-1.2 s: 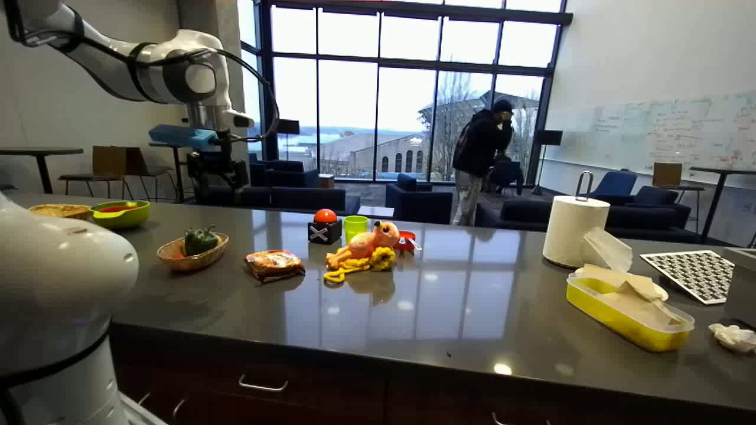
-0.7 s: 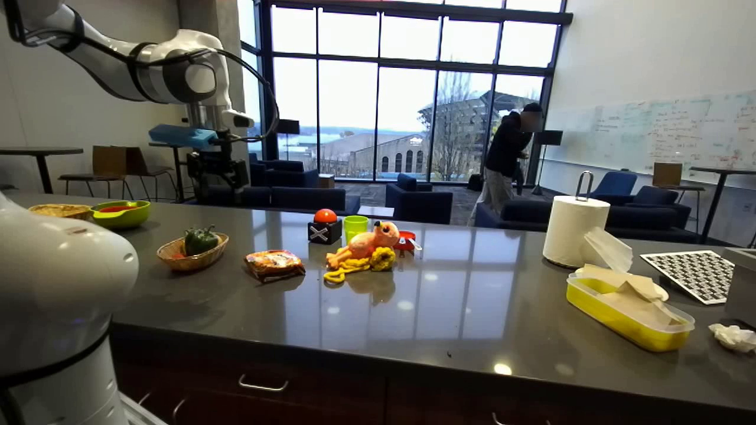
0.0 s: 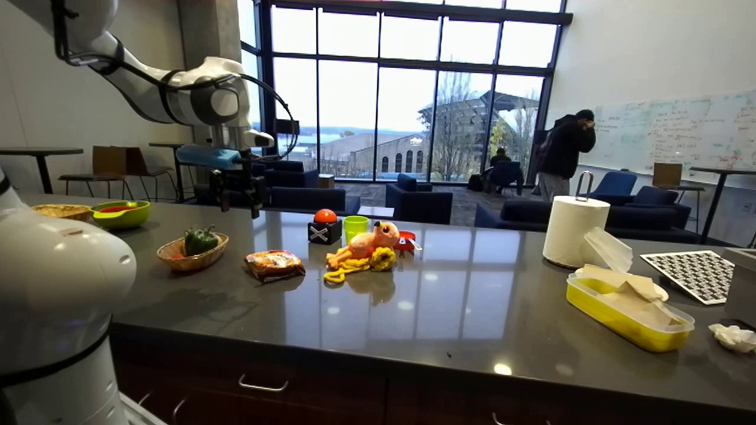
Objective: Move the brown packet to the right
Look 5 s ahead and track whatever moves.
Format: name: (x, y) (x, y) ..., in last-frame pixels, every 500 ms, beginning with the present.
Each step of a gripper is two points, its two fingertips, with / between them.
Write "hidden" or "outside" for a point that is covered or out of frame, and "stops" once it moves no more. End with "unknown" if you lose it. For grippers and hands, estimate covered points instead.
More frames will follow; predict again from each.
brown snack packet: (275, 264) (275, 264) (275, 265) (275, 266) (276, 267) (276, 268) (273, 266) (274, 257) (293, 254) (321, 254) (342, 258)
gripper: (255, 217)/(226, 212) (273, 237)/(247, 229) (280, 256)/(258, 246) (278, 272)/(260, 261) (278, 277)/(264, 267) (275, 273)/(271, 270) (272, 269)/(272, 269) (272, 253)/(272, 253) (290, 239)/(289, 239) (313, 241)/(312, 241) (335, 239)/(334, 239)

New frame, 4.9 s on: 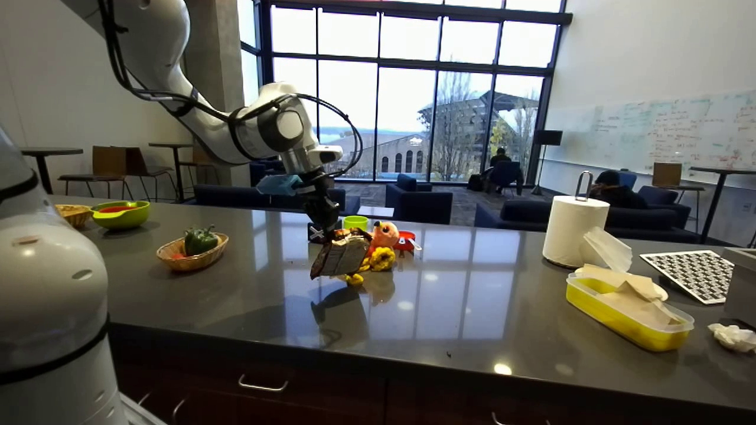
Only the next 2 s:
brown snack packet: (341, 255) (343, 264) (354, 263) (356, 273) (358, 282)
gripper: (332, 238)/(332, 238) (334, 252)/(334, 252) (352, 251)/(351, 251) (349, 261)/(341, 259) (312, 252)/(297, 249)

